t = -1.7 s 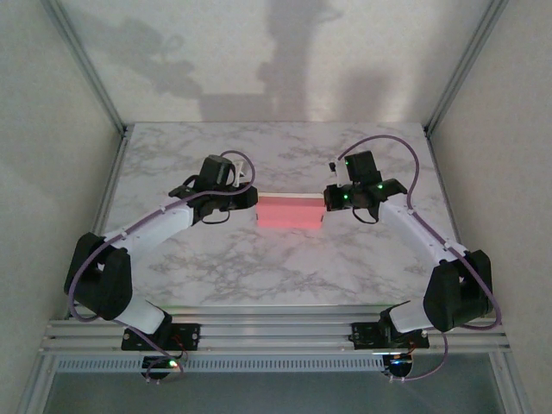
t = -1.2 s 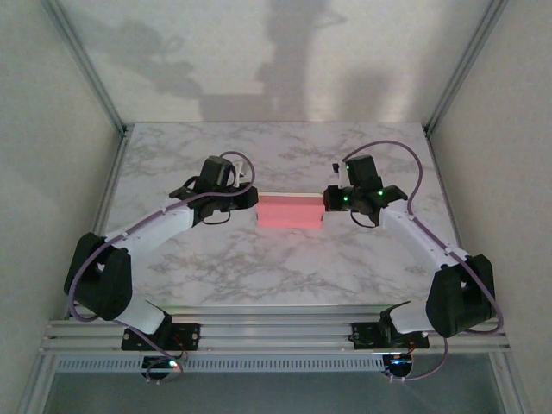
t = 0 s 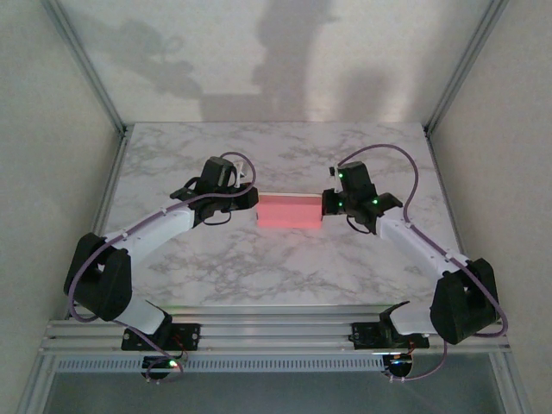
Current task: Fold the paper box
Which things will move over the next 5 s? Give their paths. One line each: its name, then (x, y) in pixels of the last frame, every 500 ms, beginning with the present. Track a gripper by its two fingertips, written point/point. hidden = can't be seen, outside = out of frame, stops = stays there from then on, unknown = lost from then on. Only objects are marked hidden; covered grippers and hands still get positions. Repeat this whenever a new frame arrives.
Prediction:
robot's right gripper: (326, 199)/(326, 199) (327, 202)/(327, 202) (326, 201)/(326, 201) (327, 201)/(327, 201) (326, 203)/(326, 203) (325, 207)/(327, 207) (323, 209)/(336, 210) (322, 199)/(336, 201) (322, 200)/(336, 202) (322, 201)/(335, 203) (323, 204)/(332, 205)

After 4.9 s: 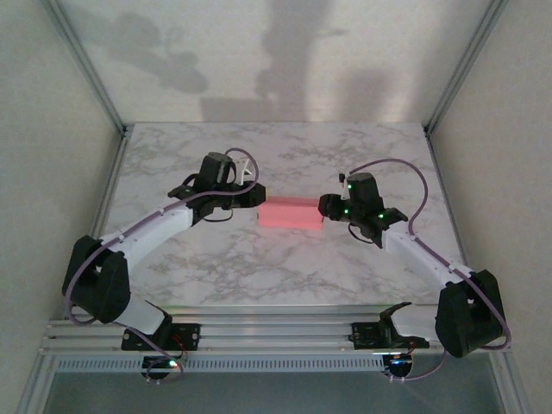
robot's right gripper: (322, 203)/(332, 205) (322, 204)/(332, 206) (321, 206)/(331, 208) (323, 198)/(326, 198) (320, 201)/(320, 201) (321, 203)/(321, 203) (319, 202)/(319, 202) (326, 198)/(326, 198) (326, 205)/(327, 205) stops

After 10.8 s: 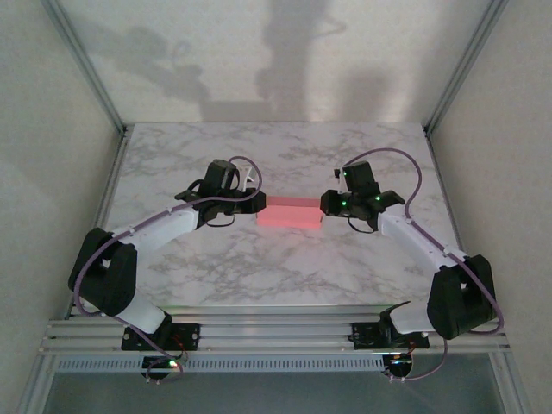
robot's left gripper: (263, 201)/(266, 201) (263, 201)/(266, 201) (263, 201)/(267, 201) (262, 201)/(269, 201) (259, 190)/(265, 189) (263, 198)/(269, 197) (263, 196)/(268, 196) (264, 195)/(269, 195) (266, 196)/(271, 196) (267, 197)/(272, 197) (267, 203)/(272, 204)
robot's right gripper: (324, 204)/(328, 204) (323, 198)/(323, 198) (321, 202)/(321, 202) (322, 201)/(322, 201) (321, 203)/(321, 203) (320, 203)/(320, 203) (320, 202)/(320, 202) (319, 201)/(319, 201) (317, 205)/(317, 205) (319, 206)/(319, 206) (321, 202)/(324, 204)

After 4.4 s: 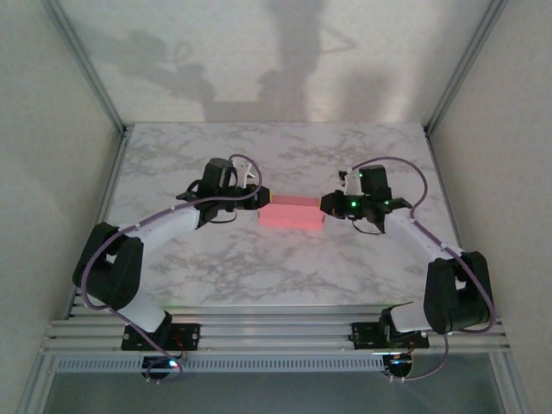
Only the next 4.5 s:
pink paper box: (292, 212) (292, 214) (295, 221) (292, 231) (292, 231) (292, 230) stops
robot's left gripper: (267, 197)/(272, 197) (267, 200)/(272, 200) (267, 214)/(273, 214) (256, 220)/(275, 218) (256, 220)/(278, 217) (260, 221)/(280, 218) (246, 215)/(267, 211) (178, 188)/(204, 180) (150, 200)/(179, 192) (150, 202)/(180, 196)
robot's right gripper: (319, 206)/(319, 206) (321, 203)/(322, 204) (326, 205)/(341, 214) (322, 220)/(342, 234) (309, 228)/(329, 241) (304, 220)/(324, 232) (308, 212)/(331, 222) (343, 196)/(371, 202) (369, 197)/(399, 203) (361, 202)/(390, 205)

